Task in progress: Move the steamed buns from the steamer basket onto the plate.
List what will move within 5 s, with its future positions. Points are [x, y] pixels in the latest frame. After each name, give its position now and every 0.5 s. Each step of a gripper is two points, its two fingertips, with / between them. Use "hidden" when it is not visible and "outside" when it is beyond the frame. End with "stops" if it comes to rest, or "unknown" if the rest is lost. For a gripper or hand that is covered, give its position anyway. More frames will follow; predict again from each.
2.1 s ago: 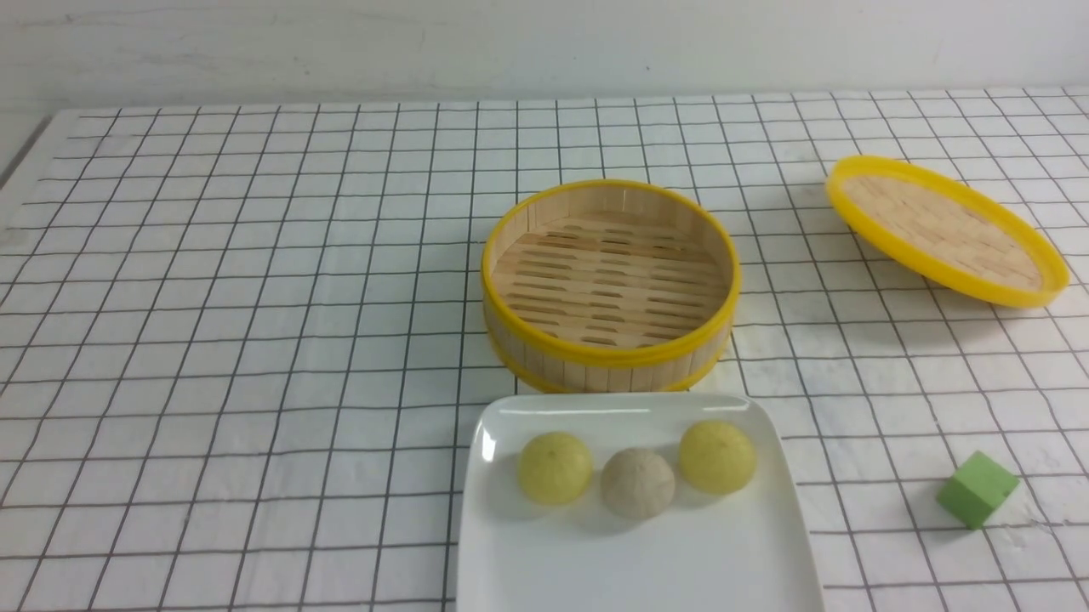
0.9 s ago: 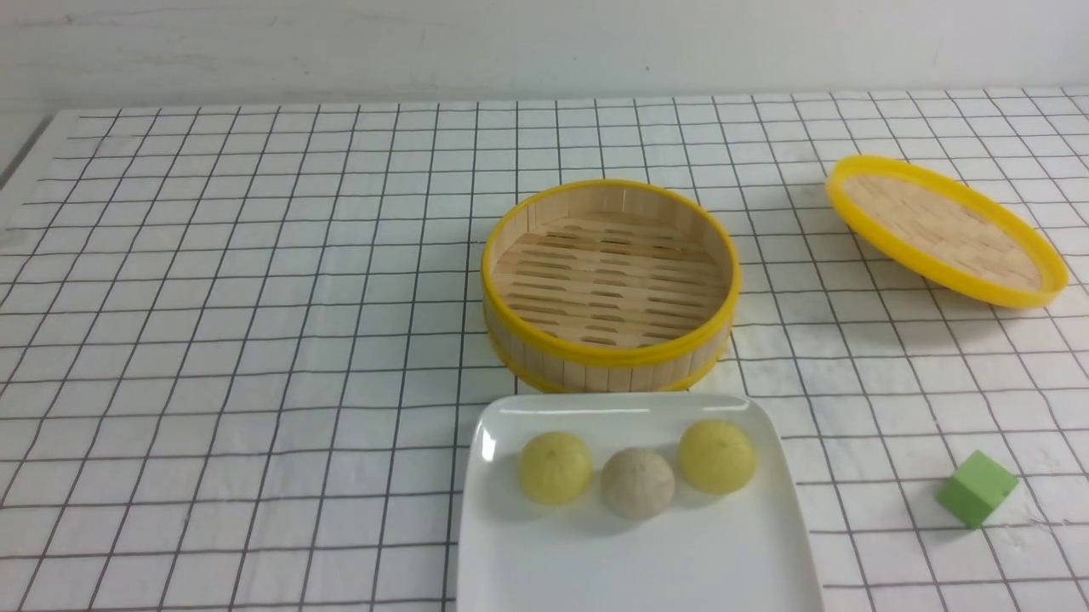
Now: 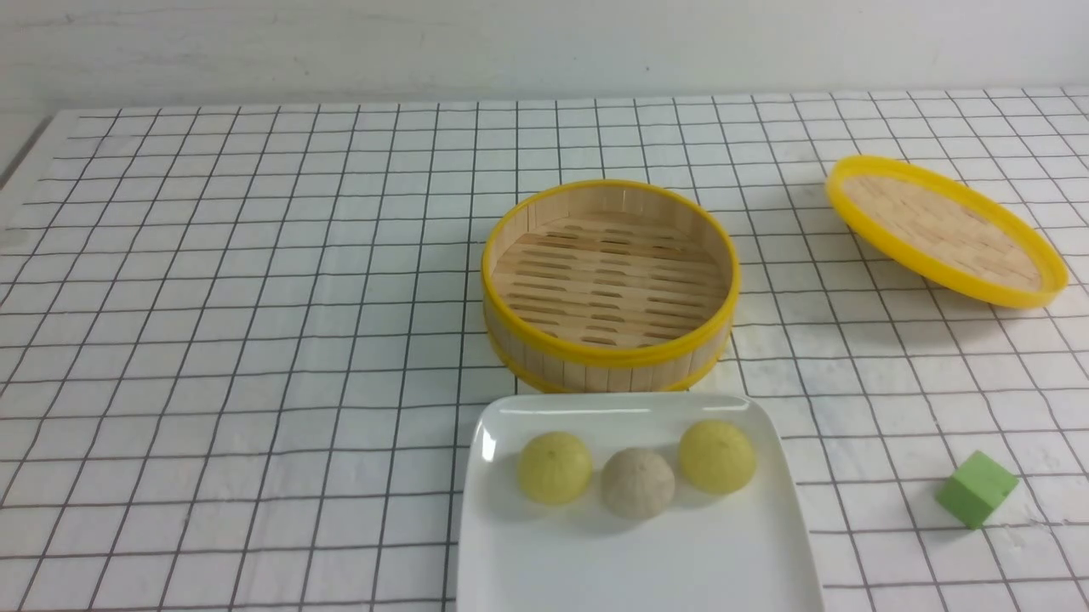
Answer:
robot's left gripper: outside outside outside outside outside outside outside outside [73, 86]/[134, 112] [199, 260]/[234, 256] [170, 447]/[213, 453]

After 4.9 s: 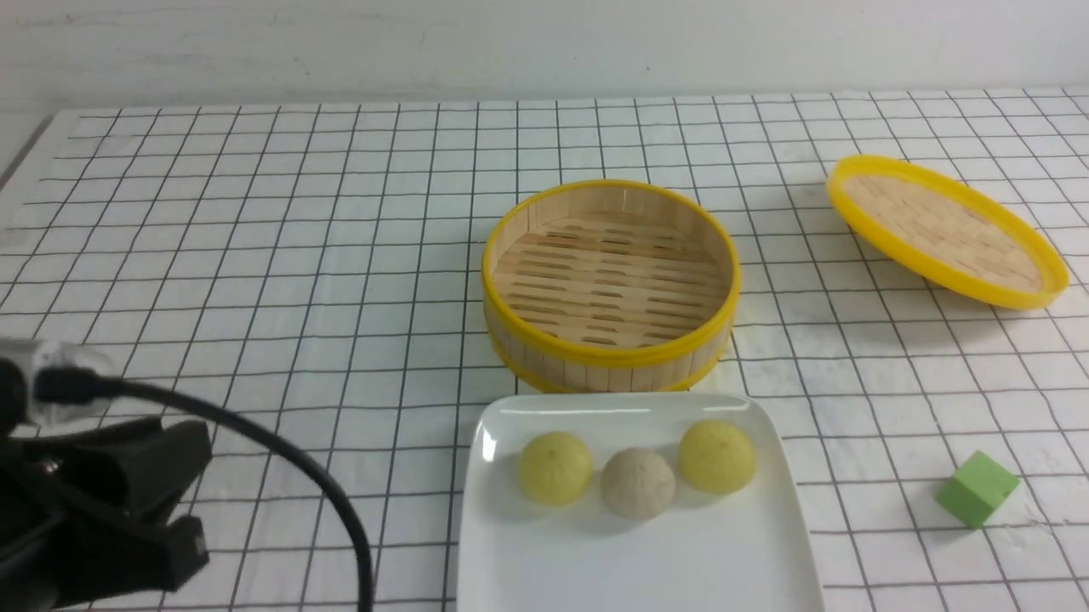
robot's left gripper: [156, 431]/[199, 436] [147, 492]/[190, 499] outside outside outside outside outside stops

